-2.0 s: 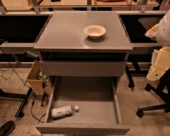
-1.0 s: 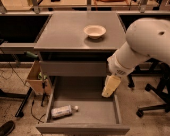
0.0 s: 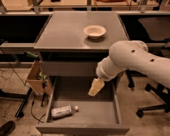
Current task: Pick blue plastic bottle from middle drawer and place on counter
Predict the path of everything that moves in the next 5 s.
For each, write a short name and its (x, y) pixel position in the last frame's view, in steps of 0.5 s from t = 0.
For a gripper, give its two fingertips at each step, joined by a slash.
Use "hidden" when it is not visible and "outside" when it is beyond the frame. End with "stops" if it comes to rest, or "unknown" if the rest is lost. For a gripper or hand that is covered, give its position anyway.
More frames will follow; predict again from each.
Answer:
clear plastic bottle with blue label: (64, 112) (64, 112) (64, 112) (64, 112) (64, 112) (64, 112) (64, 112) (64, 112) (64, 112) (64, 109) (65, 106)
robot gripper with yellow fingers: (91, 95)/(98, 65) (83, 95)/(89, 68) (75, 96)/(79, 71) (73, 102)/(75, 79) (67, 107)/(68, 86) (59, 112)/(61, 90) (58, 113)/(60, 92) (62, 116)/(64, 94) (63, 117)/(66, 95) (61, 112)/(63, 102) (60, 109)/(62, 99)

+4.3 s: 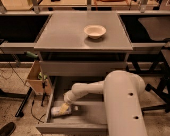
clear plastic bottle with blue label: (64, 110) (65, 107) (68, 102) (71, 96) (75, 91) (81, 78) (86, 66) (85, 53) (73, 39) (64, 31) (61, 28)
robot gripper with yellow fingers: (61, 113)/(63, 103) (60, 110)/(63, 100) (63, 106)/(65, 96) (66, 100)/(68, 90) (70, 95)/(72, 85) (75, 84)/(77, 73) (81, 72)/(82, 60) (80, 60)/(81, 48) (67, 47)/(68, 33) (58, 38)/(59, 25) (55, 33)/(57, 22)

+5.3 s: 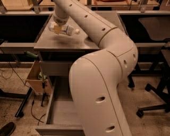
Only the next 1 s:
clear plastic bottle with blue label: (63, 29) (64, 32) (65, 34)
robot gripper with yellow fingers: (57, 34)/(59, 23) (57, 37)/(59, 24) (56, 41)/(59, 19)

